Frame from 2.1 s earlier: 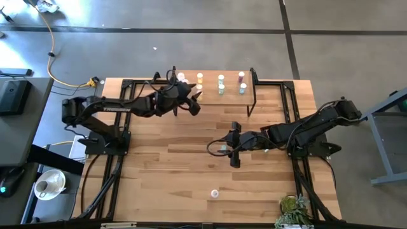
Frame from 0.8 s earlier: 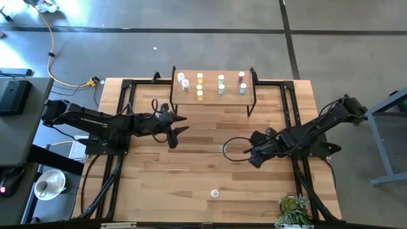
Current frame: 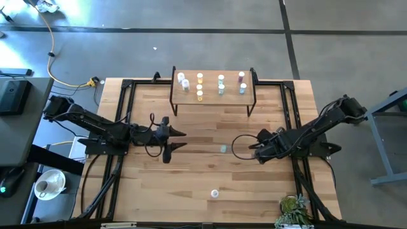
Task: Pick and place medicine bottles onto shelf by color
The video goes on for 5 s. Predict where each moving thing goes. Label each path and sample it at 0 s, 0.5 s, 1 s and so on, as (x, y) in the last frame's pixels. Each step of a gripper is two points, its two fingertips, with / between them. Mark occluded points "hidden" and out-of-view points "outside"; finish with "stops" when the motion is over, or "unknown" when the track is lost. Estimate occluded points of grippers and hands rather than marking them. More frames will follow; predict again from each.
blue medicine bottle: hidden hidden hidden hidden (245, 150) (234, 143) (227, 142) (226, 140) (226, 138) stops
robot's left gripper: (186, 135)/(187, 143) (187, 135)/(187, 143) (187, 135)/(187, 143) (187, 135)/(187, 142) (187, 135)/(188, 142) (188, 131)/(189, 138) (193, 137)/(193, 144) (207, 137)/(207, 144) (219, 137)/(219, 142) (227, 140)/(227, 143) (227, 140)/(228, 143)
robot's right gripper: (262, 147)/(268, 141) (263, 150)/(268, 144) (262, 151)/(267, 146) (262, 151)/(264, 148) (248, 156)/(249, 152) (239, 147)/(240, 143) (228, 143)/(228, 139) (228, 139)/(227, 135) (228, 136)/(227, 133) stops

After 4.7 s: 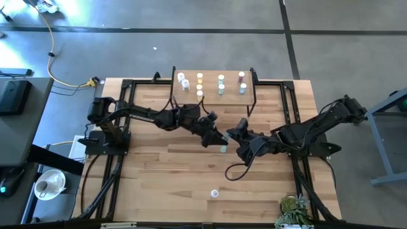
blue medicine bottle: (227, 137) (227, 137) (227, 137) (227, 137) (228, 133) (230, 126) (231, 123) (231, 122) (231, 127) (231, 134) (231, 135)
robot's left gripper: (227, 140)/(228, 144) (227, 140)/(228, 143) (227, 141)/(227, 143) (227, 141)/(227, 143) (228, 137)/(229, 139) (228, 133)/(229, 134) (228, 123)/(228, 125) (230, 123)/(230, 126) (232, 128)/(230, 131) (232, 136)/(231, 140) (233, 137)/(231, 141)
robot's right gripper: (229, 135)/(227, 132) (228, 137)/(227, 134) (228, 137)/(227, 134) (228, 137)/(227, 134) (227, 139)/(226, 132) (226, 137)/(225, 129) (229, 130)/(230, 123) (235, 112)/(240, 103) (243, 125)/(246, 116) (236, 136)/(239, 127) (236, 138)/(238, 130)

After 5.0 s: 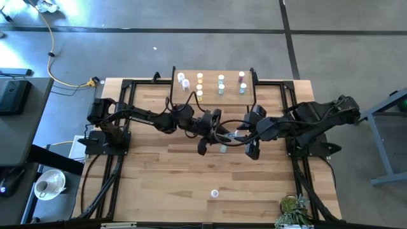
blue medicine bottle: (231, 135) (231, 134) (232, 134) (233, 132) (238, 118) (241, 100) hidden hidden hidden hidden hidden
robot's left gripper: (233, 137)/(231, 141) (233, 136)/(231, 140) (233, 135)/(231, 141) (232, 133)/(230, 142) (230, 128)/(228, 136) (217, 127)/(216, 136) (209, 140)/(206, 148) (204, 141)/(201, 149) stops
robot's right gripper: (236, 138)/(238, 130) (236, 136)/(237, 131) (236, 136)/(237, 131) (236, 135)/(238, 130) (239, 123)/(241, 118) (246, 103)/(249, 99) (249, 100)/(252, 97) (244, 102)/(247, 98) (245, 100)/(247, 96) stops

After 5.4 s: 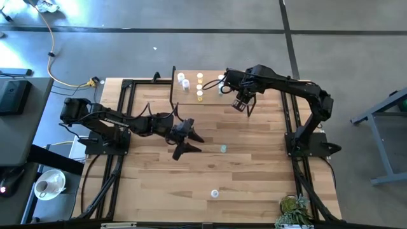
robot's left gripper: (204, 143)/(201, 151) (203, 146)/(201, 155) (203, 146)/(201, 155) (203, 146)/(200, 155) (202, 147)/(199, 155) (200, 151)/(197, 160) (195, 152)/(194, 161) (188, 155)/(188, 163) (190, 160)/(189, 168) stops
robot's right gripper: (243, 97)/(246, 94) (242, 99)/(246, 93) (243, 97)/(247, 91) (242, 95)/(247, 89) (243, 112)/(246, 105) (246, 136)/(248, 129) (240, 151)/(241, 144) (233, 164)/(233, 157) (228, 162)/(229, 154) (223, 151)/(225, 144) (222, 149)/(224, 142)

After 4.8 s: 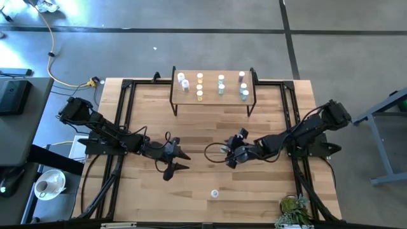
green medicine bottle: (223, 149) (223, 149) (223, 149) (223, 149) (220, 150) (215, 152) (213, 146) (212, 141) (211, 137) (211, 134) (211, 131)
robot's left gripper: (190, 160)/(189, 168) (190, 160)/(189, 168) (190, 160)/(189, 168) (190, 159)/(189, 167) (191, 159)/(190, 167) (191, 158)/(189, 167) (192, 152)/(192, 161) (196, 146)/(196, 154) (200, 141)/(199, 148) (205, 131)/(205, 137) (207, 127)/(207, 132)
robot's right gripper: (222, 149)/(225, 142) (221, 150)/(223, 143) (221, 150)/(224, 143) (222, 149)/(223, 146) (217, 151)/(218, 147) (211, 156)/(212, 152) (206, 155)/(205, 151) (210, 151)/(208, 149) (214, 139)/(211, 138) (215, 135)/(212, 135) (213, 135)/(210, 135)

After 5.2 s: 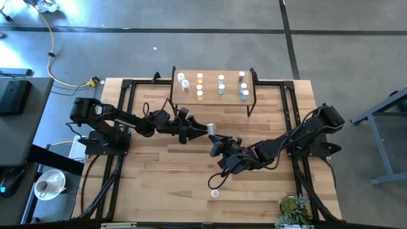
green medicine bottle: (211, 130) (210, 131) (209, 131) (209, 131) (209, 131) (209, 130) (208, 130) (207, 140) hidden (207, 147) hidden
robot's left gripper: (209, 128)/(208, 132) (212, 128)/(210, 133) (212, 129)/(211, 133) (211, 130)/(211, 133) (211, 130)/(211, 132) (211, 127)/(211, 130) (211, 129)/(211, 133) (210, 141)/(209, 146) stops
robot's right gripper: (213, 135)/(210, 136) (212, 136)/(209, 136) (210, 137)/(208, 137) (209, 139)/(207, 139) (209, 140)/(206, 140) (209, 146)/(205, 144) (208, 151)/(208, 144) (203, 141)/(205, 133) (201, 143)/(201, 133) (205, 147)/(205, 138) (207, 149)/(206, 140)

